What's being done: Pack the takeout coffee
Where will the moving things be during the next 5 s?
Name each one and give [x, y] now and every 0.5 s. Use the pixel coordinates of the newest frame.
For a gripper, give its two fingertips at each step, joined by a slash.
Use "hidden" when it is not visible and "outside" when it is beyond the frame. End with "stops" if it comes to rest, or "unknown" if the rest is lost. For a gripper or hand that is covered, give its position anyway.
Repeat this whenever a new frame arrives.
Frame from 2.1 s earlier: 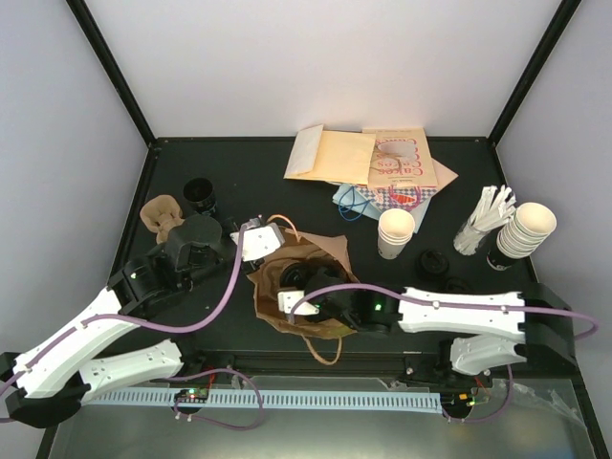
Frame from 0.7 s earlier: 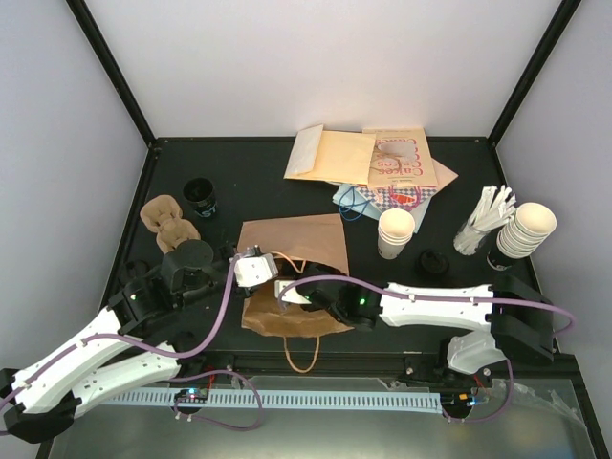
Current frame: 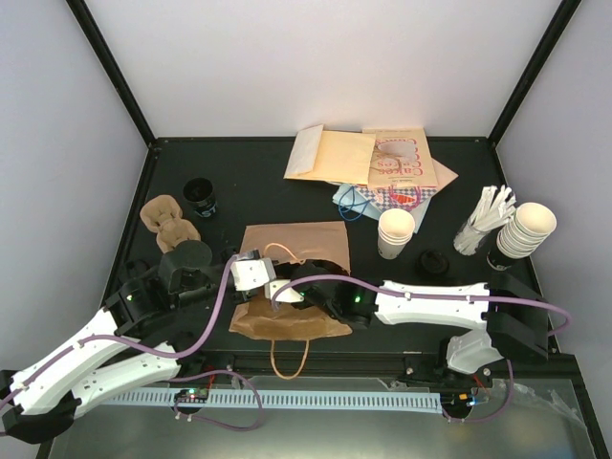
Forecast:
brown paper bag: [292, 281] [292, 281] [293, 279] [293, 282] [296, 276] [312, 281] [330, 301] [335, 289] [334, 286] [332, 284] [328, 282]
robot's left gripper: [278, 264]/[278, 264] [278, 266]/[278, 266] [277, 267]/[277, 268] [277, 267]/[277, 267] [280, 264]/[281, 265] [287, 262]/[288, 263] [309, 260]/[309, 260] [310, 251]/[311, 251] [309, 244]/[309, 244] stops
robot's right gripper: [289, 280]/[289, 256] [279, 282]/[277, 258] [278, 280]/[276, 257] [278, 279]/[275, 257] [280, 273]/[277, 251] [291, 277]/[288, 253] [315, 306]/[311, 279] [323, 325]/[317, 298] [322, 326]/[316, 300] [316, 329]/[312, 302] [302, 325]/[298, 298]

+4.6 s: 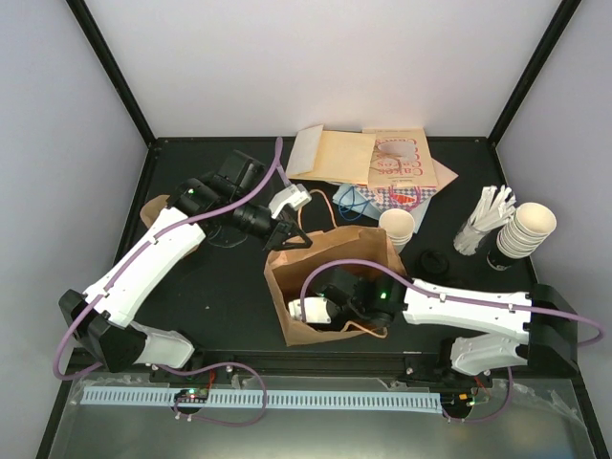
brown paper bag: [332, 284] [327, 282] [325, 282] [323, 281] [322, 282] [321, 281] [318, 282] [310, 269] [281, 212] [262, 172] [257, 160]
lidded black coffee cup: hidden hidden hidden hidden hidden hidden [299, 304] [291, 291] [270, 239] hidden hidden
robot's left gripper: [309, 243]/[310, 244] [308, 243]/[308, 243] [306, 243]/[306, 243] [304, 244]/[304, 244] [303, 245]/[303, 245] [302, 245]/[302, 245] [300, 243]/[300, 244] [291, 232]/[292, 232] [258, 182]/[258, 182] [233, 147]/[234, 146] [228, 137]/[229, 136]
robot's right gripper: [313, 329]/[308, 302] [301, 323]/[298, 297] [305, 323]/[303, 296] [304, 320]/[302, 294] [305, 320]/[304, 293] [313, 324]/[312, 284] [306, 298]/[313, 254] [329, 211]/[370, 180] [387, 187]/[437, 175] [385, 206]/[431, 196] [382, 211]/[426, 203]

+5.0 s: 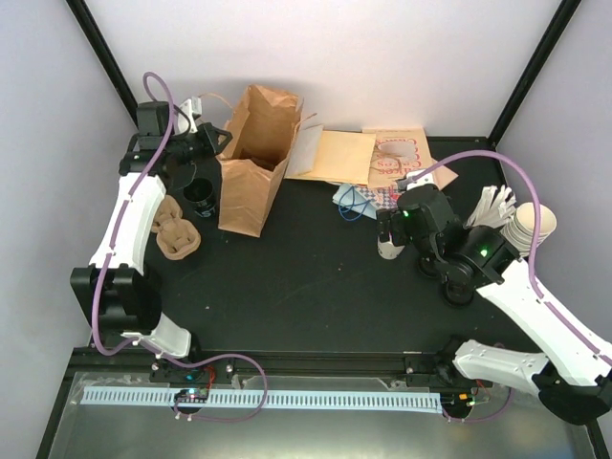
brown paper bag: [257, 160] [250, 172] [238, 171] stops
robot's left gripper: [229, 137]/[229, 137] [220, 161]/[233, 151] [169, 168]/[203, 156] [149, 238]/[186, 220] [154, 212]/[170, 199] [173, 191]/[181, 184] [175, 194]/[182, 189] [180, 196]/[184, 193] stops
robot's right gripper: [382, 211]/[426, 203] [377, 213]/[421, 207] [381, 217]/[425, 212] [375, 225]/[417, 220] [379, 226]/[421, 220] [383, 229]/[425, 224] stops

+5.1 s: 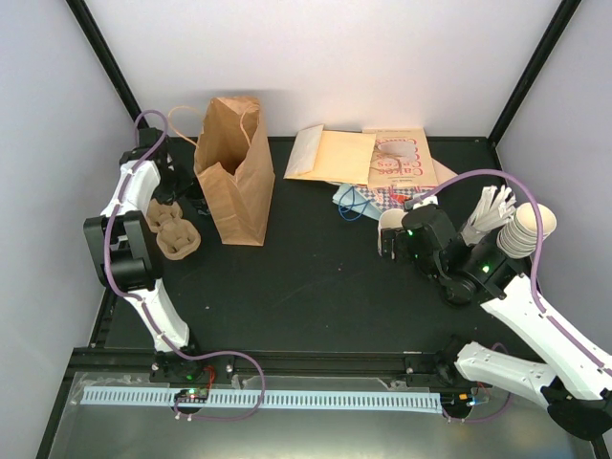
black paper cup: [200, 195] [197, 196] [190, 198] stops
black paper cup: [201, 198] [198, 199] [192, 203] [189, 204] stops
robot's left gripper: [183, 195]/[185, 194] [182, 192]/[183, 192] [181, 188]/[181, 188] [184, 191]/[184, 191] [171, 186]/[171, 186] [161, 185]/[161, 185] [164, 202]/[173, 195] [163, 202]/[172, 195] [167, 205]/[174, 201] stops

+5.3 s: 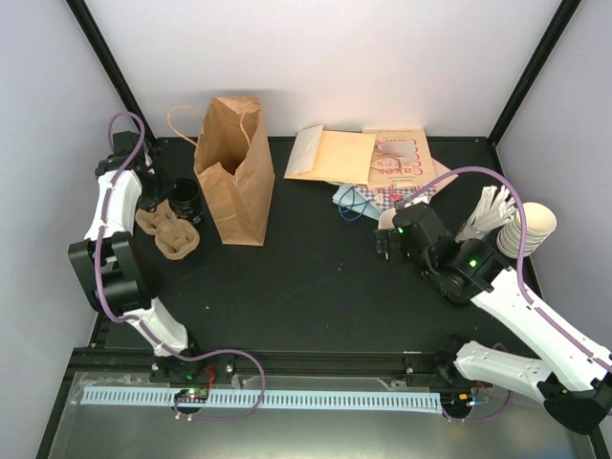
black paper cup: [185, 197] [184, 194] [167, 178] [208, 235] [273, 255] [317, 246] [325, 247] [325, 252] stops
robot's left gripper: [166, 196]/[167, 196] [166, 194]/[167, 194] [147, 181]/[147, 181] [176, 251]/[176, 251] [263, 270]/[264, 269] [305, 232]/[306, 232] [307, 244]/[308, 244] [292, 251]/[315, 241] [229, 255]/[262, 248] [224, 280]/[258, 274] [234, 277]/[267, 274]
robot's right gripper: [377, 234]/[418, 229] [377, 234]/[419, 229] [378, 234]/[419, 229] [370, 236]/[410, 229] [369, 232]/[409, 227] [383, 231]/[425, 230] [385, 231]/[427, 231] [385, 231]/[427, 231] [381, 251]/[421, 249] [393, 267]/[430, 276] [426, 255]/[450, 269]

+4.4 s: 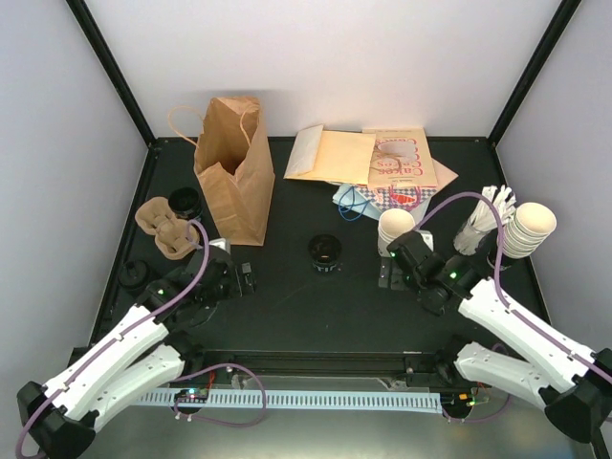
black cup lid: hidden [458, 292] [458, 292] [458, 292] [458, 292] [458, 292] [458, 292] [458, 292] [460, 292] [462, 289] [467, 258]
robot's left gripper: [222, 279]/[256, 273] [234, 278]/[266, 274] [236, 274]/[268, 273] [237, 272]/[269, 272] stops
robot's right gripper: [383, 269]/[422, 273] [425, 258]/[451, 274] [426, 245]/[449, 261] [422, 250]/[449, 268] [423, 254]/[449, 271] [436, 258]/[462, 279] [454, 276]/[477, 305] [452, 276]/[475, 305] [448, 278]/[470, 302] [450, 280]/[469, 302] [460, 248]/[480, 272]

